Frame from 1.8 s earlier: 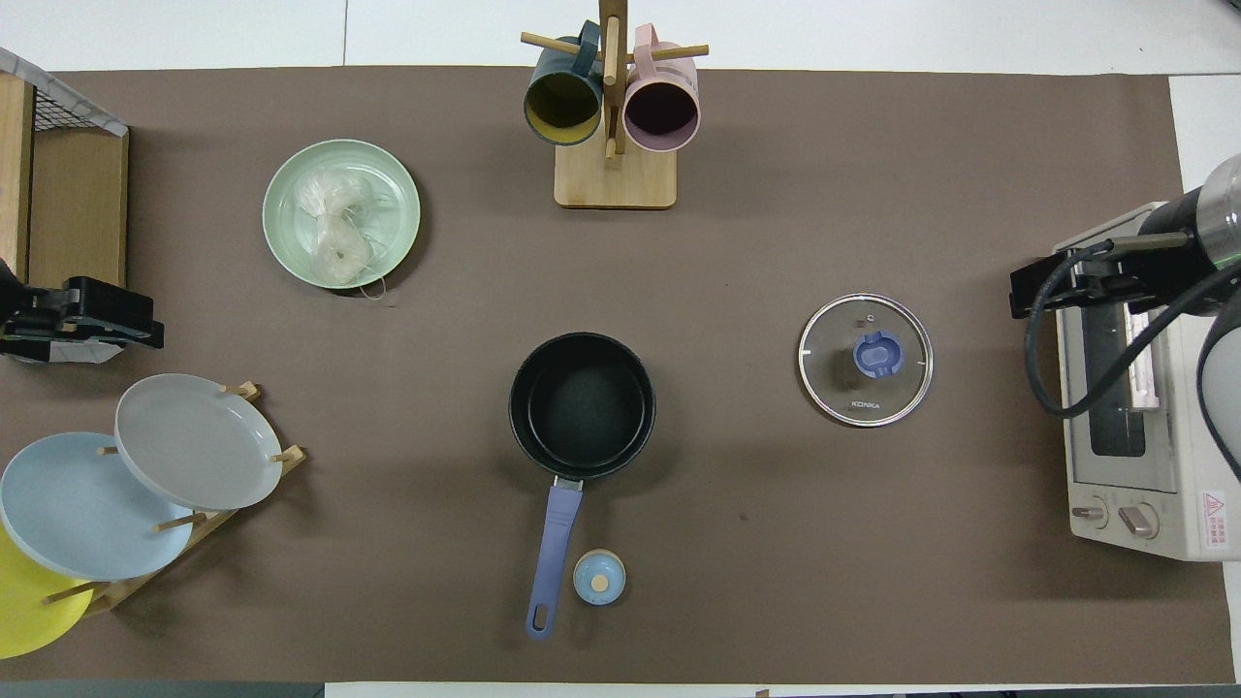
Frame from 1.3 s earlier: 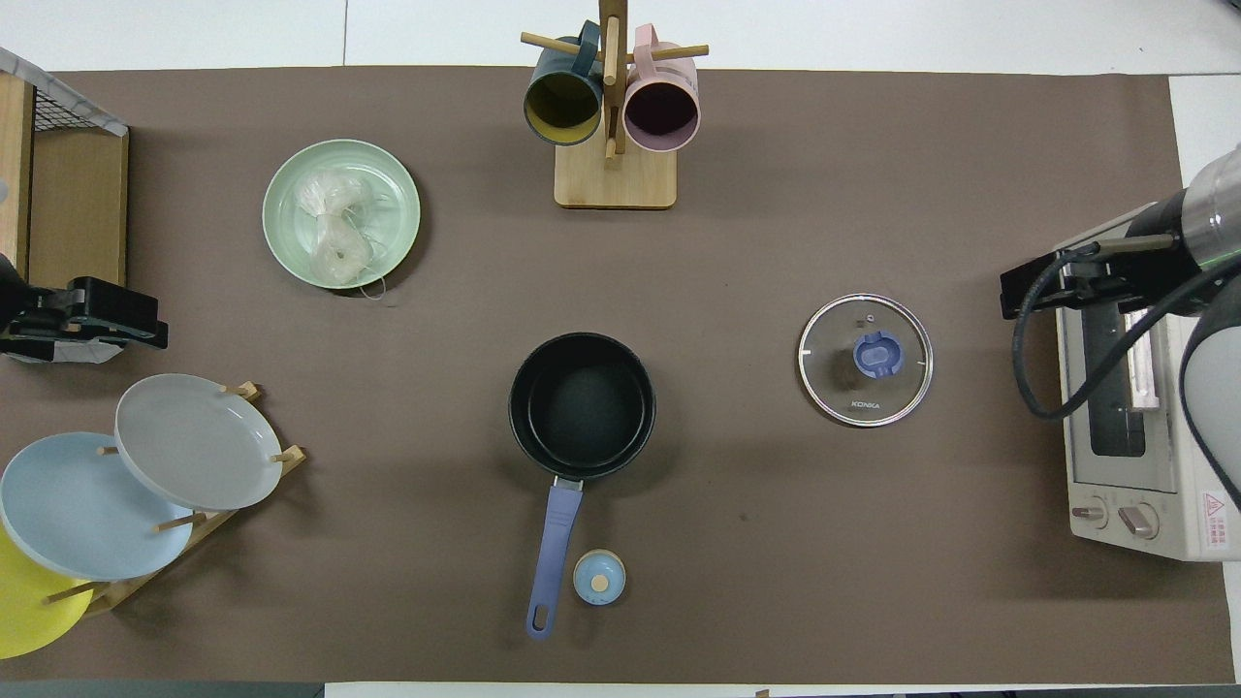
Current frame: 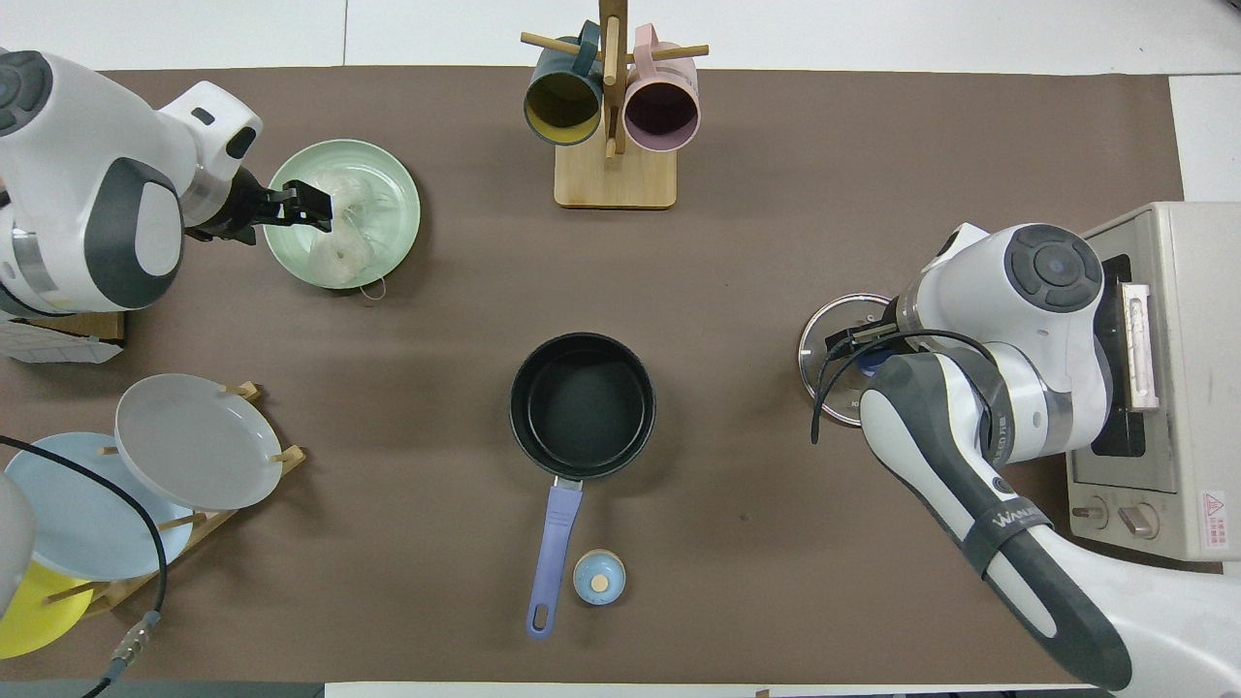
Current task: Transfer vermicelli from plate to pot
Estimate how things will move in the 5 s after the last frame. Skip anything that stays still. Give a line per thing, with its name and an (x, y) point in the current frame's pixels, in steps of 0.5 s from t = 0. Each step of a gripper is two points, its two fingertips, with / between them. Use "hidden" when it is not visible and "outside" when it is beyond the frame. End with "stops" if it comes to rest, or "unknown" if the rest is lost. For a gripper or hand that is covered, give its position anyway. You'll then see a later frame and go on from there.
white vermicelli bundle: (337, 225) (337, 225) (336, 224) (361, 237) (422, 271) (564, 376) (588, 408) (585, 406) (581, 404) hidden hidden
glass lid with blue knob: (865, 361) (865, 361) (862, 361) (870, 349) (879, 335) (863, 336) (844, 337) (786, 349) (697, 370) hidden hidden
robot's left gripper: (321, 219)/(251, 232) (359, 228)/(291, 237) (348, 236)/(311, 239) (317, 209)/(305, 212) (420, 266)/(405, 271) (601, 395)/(588, 399) (595, 399)/(583, 403) (590, 397)/(568, 403) (391, 332)/(305, 354) (220, 320)/(127, 338) (205, 317)/(106, 333)
robot's right gripper: (911, 333)/(843, 348) (904, 337)/(843, 351) (902, 340)/(844, 353) (896, 343)/(850, 354) (914, 310)/(863, 324) (903, 308)/(850, 323) (888, 309)/(834, 324) (851, 319)/(795, 331) (773, 339)/(715, 345) (628, 403)/(571, 412) (617, 398)/(564, 409)

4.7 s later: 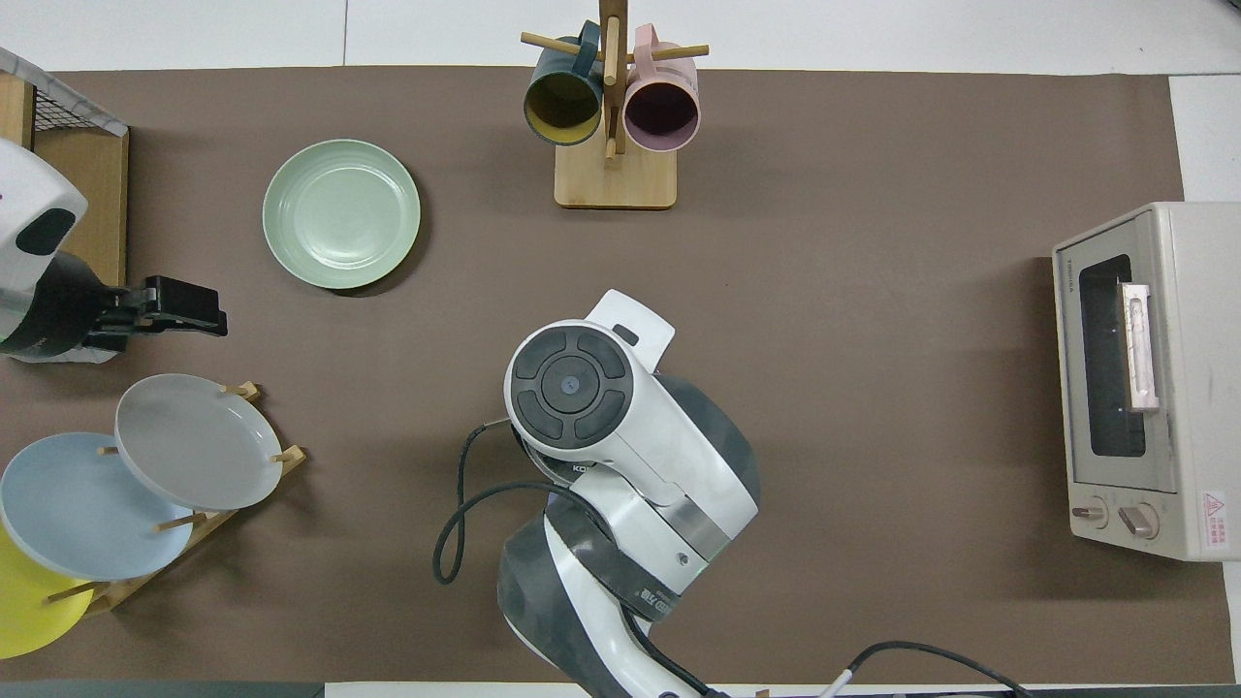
robot's right gripper: (623, 401)/(569, 412) (610, 395)/(558, 405) (608, 393)/(556, 403) (607, 387)/(554, 398) (607, 388)/(552, 396) (675, 355)/(595, 360) (900, 314)/(797, 321) (1074, 328)/(958, 333) (1113, 330)/(1001, 328) (1112, 327)/(1001, 330) (1128, 325)/(1015, 326)

